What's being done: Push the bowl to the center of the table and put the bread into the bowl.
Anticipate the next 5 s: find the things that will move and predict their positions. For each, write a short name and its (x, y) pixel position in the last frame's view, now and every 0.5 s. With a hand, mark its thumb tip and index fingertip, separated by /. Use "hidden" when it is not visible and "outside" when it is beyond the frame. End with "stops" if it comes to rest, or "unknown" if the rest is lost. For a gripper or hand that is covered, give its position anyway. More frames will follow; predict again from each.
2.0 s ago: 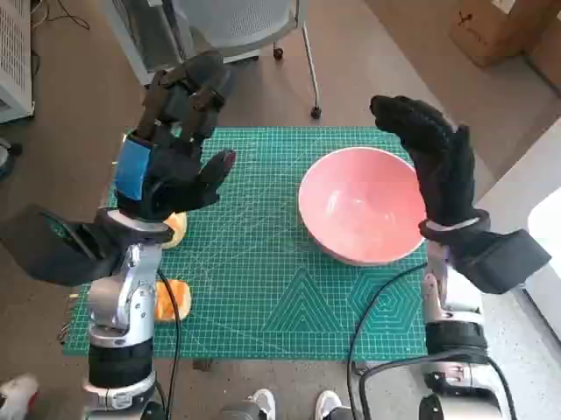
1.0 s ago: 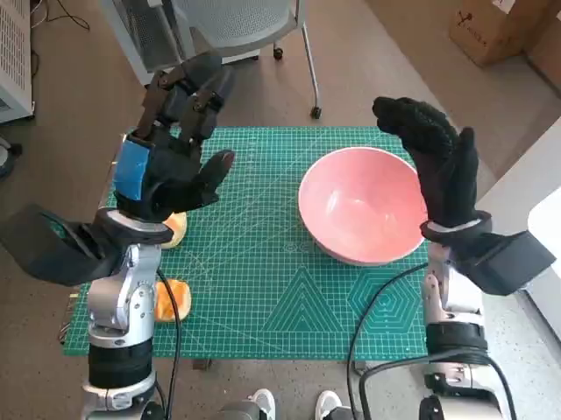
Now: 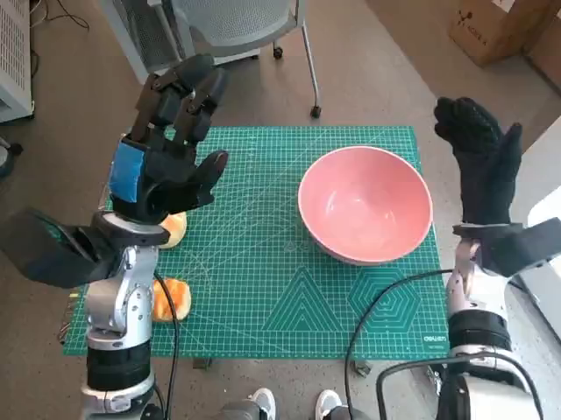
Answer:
pink bowl: (365, 206) (365, 206) (357, 207) (339, 212) (320, 216) (302, 220) (295, 221) stops
hand on the left: (224, 153)/(223, 72) (223, 156)/(220, 73) (219, 161)/(214, 78) (211, 169)/(203, 84) (202, 177)/(189, 94) (192, 184)/(174, 104) (175, 188)/(153, 106) (154, 220)/(132, 120) (139, 298)/(151, 186) (133, 336)/(169, 239) (134, 336)/(172, 260)
hand on the right: (517, 124)/(441, 101) (508, 140)/(451, 125) (484, 152)/(441, 145) (446, 154)/(406, 152) (419, 144)/(379, 144) (395, 131)/(354, 133) (402, 109)/(357, 109) (437, 84)/(371, 74) (447, 79)/(369, 65) (442, 80)/(363, 67) (439, 79)/(359, 66)

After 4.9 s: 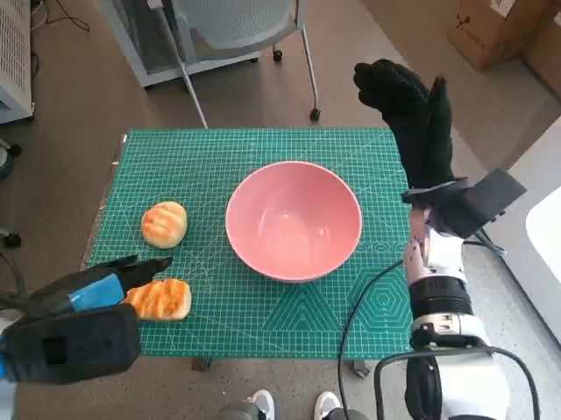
long striped bread: (152, 299) (152, 299) (152, 299) (155, 290) (166, 247) (211, 175) (258, 191) (287, 205) (289, 219) (289, 233) (296, 231)
hand on the left: (131, 337)/(171, 260) (144, 331)/(176, 261) (159, 326)/(185, 263) (163, 316)/(188, 267) (166, 272)/(203, 222) (206, 201)/(254, 150) (249, 209)/(301, 175) (272, 220)/(330, 187) (263, 229)/(326, 172) (234, 220)/(285, 135) (155, 215)/(183, 120)
hand on the right: (440, 78)/(360, 66) (437, 81)/(356, 68) (441, 82)/(358, 69) (442, 85)/(358, 72) (444, 88)/(361, 75) (444, 93)/(362, 80) (456, 101)/(373, 84) (465, 107)/(382, 87) (469, 111)/(386, 89) (463, 112)/(382, 92) (459, 113)/(378, 96)

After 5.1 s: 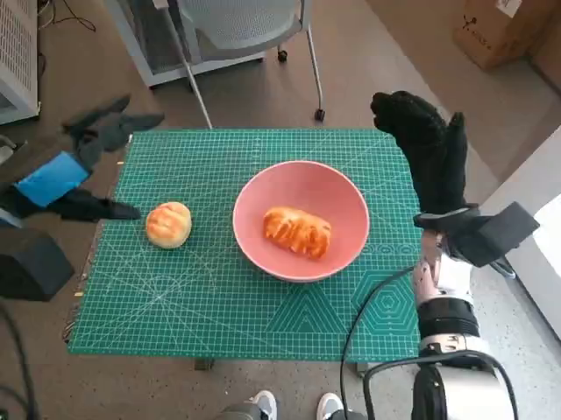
long striped bread: (297, 231) (297, 229) (297, 228) (298, 224) stops
round bread bun: (164, 225) (164, 225) (164, 225) (164, 225) (164, 225) (160, 217) (156, 206) (183, 176) (245, 180) (279, 192) (299, 222)
hand on the left: (139, 214)/(163, 117) (136, 241)/(161, 158) (153, 254)/(181, 183) (160, 250)/(190, 194) (168, 246)/(198, 206) (165, 237)/(190, 216) (162, 226)/(187, 206) (194, 201)/(216, 176) (252, 211)/(276, 190) (284, 223)/(315, 202) (285, 230)/(334, 183)
hand on the right: (458, 114)/(378, 96) (452, 108)/(371, 92) (453, 102)/(371, 88) (458, 102)/(374, 87) (464, 102)/(378, 85) (464, 105)/(378, 87) (462, 107)/(377, 89) (459, 108)/(375, 91) (457, 113)/(374, 96) (461, 119)/(378, 99) (464, 121)/(381, 100)

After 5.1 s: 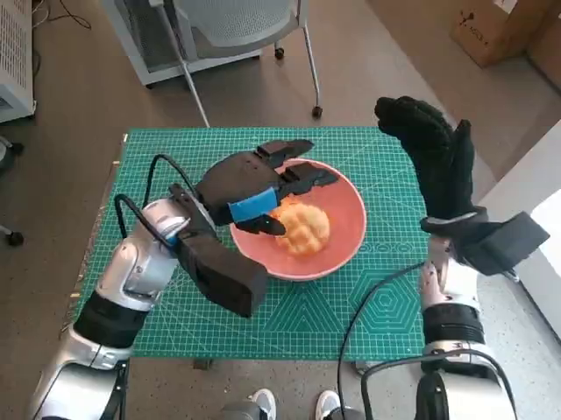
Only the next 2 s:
round bread bun: (302, 229) (288, 246) (291, 244) stops
hand on the left: (284, 231)/(337, 178) (283, 226)/(329, 150) (265, 196)/(278, 90) (249, 176)/(246, 65) (233, 158)/(220, 50)
hand on the right: (465, 122)/(381, 101) (465, 120)/(380, 98) (463, 116)/(377, 94) (465, 112)/(376, 89) (468, 108)/(375, 84)

